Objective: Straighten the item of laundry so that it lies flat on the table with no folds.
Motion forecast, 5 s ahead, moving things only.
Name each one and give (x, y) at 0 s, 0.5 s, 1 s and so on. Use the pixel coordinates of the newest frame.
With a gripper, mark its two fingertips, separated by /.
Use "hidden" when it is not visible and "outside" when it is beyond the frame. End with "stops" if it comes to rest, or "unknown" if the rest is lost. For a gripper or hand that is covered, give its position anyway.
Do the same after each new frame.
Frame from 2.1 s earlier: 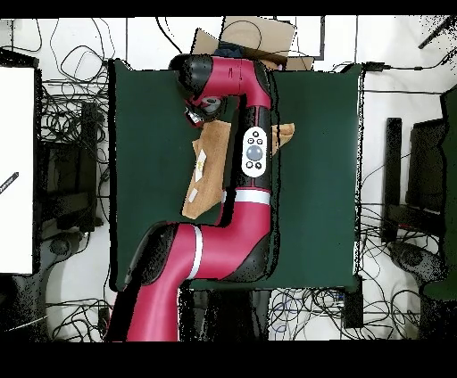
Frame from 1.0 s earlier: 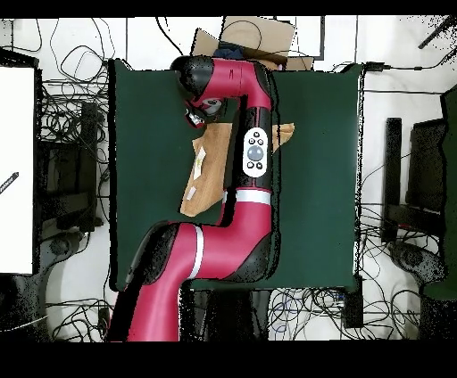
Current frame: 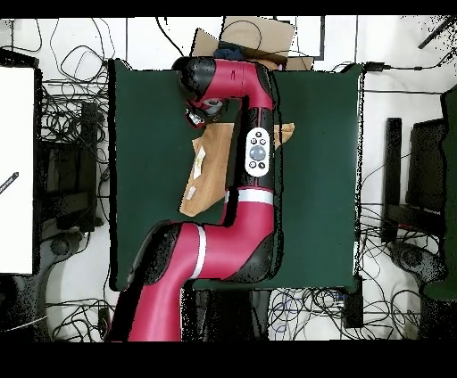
tan towel: (225, 159) (226, 159) (227, 159) (228, 160) (228, 161) (228, 161) (228, 161) (228, 161) (229, 162) (232, 163) (235, 165)
gripper: (205, 125)/(205, 125) (211, 125)/(211, 125) (220, 128)/(221, 128) (229, 127)/(229, 127) (231, 138)/(231, 138) (216, 147)/(217, 147) (214, 151)/(214, 150) (219, 152)/(219, 152) (224, 152)/(224, 152) (229, 159)/(229, 159) (241, 172)/(241, 171)

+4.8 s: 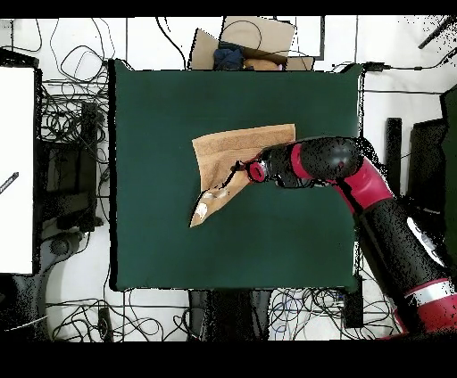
tan towel: (233, 164) (237, 166) (237, 167) (239, 169) (242, 172) (243, 173) (245, 174) (249, 174) (251, 175) (254, 178) (256, 180)
gripper: (237, 167)/(237, 167) (247, 177)/(247, 177) (244, 178)/(245, 178) (246, 185)/(247, 185) (260, 195)/(260, 195) (264, 192)/(264, 192) (270, 190)/(270, 190) (279, 188)/(279, 188) (283, 189)/(284, 188) (284, 195)/(285, 188) (289, 195)/(290, 185)

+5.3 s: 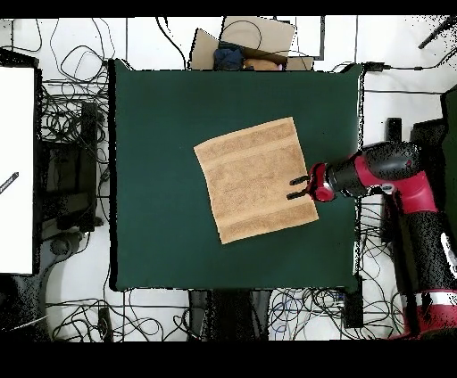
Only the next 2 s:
gripper: (290, 195)/(291, 184) (288, 179)/(292, 168) (256, 129)/(266, 118) (204, 124)/(215, 113) (202, 134)/(214, 124)

